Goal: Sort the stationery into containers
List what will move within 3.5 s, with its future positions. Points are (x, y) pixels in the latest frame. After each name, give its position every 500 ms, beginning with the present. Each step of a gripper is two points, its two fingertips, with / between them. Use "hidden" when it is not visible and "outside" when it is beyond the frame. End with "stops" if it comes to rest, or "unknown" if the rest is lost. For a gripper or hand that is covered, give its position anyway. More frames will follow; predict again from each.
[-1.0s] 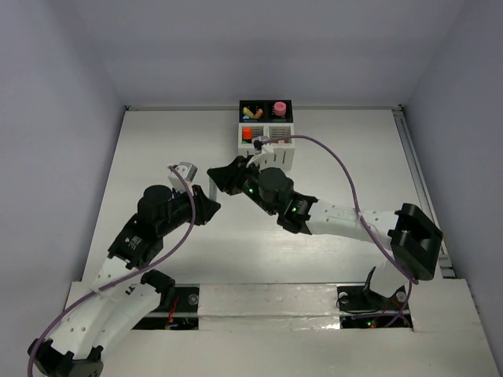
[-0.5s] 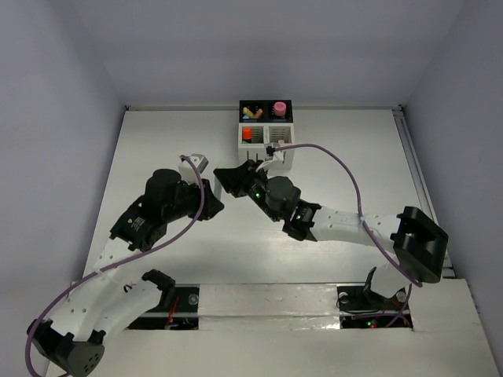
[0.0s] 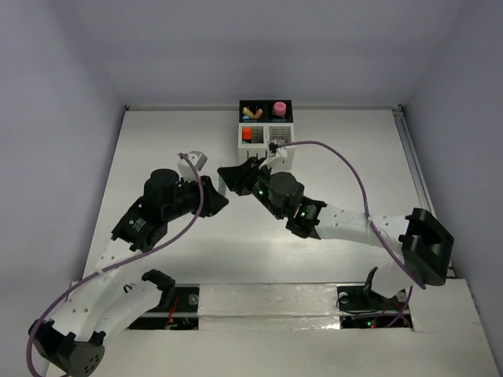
pale green highlighter: (222, 183) (237, 131) (245, 106) (252, 103) (256, 107) stops
robot's left gripper: (222, 198)/(227, 199) (201, 191)/(225, 198) (195, 188)/(220, 194) (197, 189)/(221, 194) (194, 187)/(218, 192) (187, 185)/(212, 189) (184, 177)/(209, 184) (163, 169)/(190, 178)
robot's right gripper: (219, 168)/(223, 168) (250, 93)/(256, 94) (246, 76)/(251, 76) (251, 82)/(256, 81) (245, 91)/(266, 89) (291, 61)/(291, 61) (308, 146)/(327, 136) (363, 170)/(383, 165)

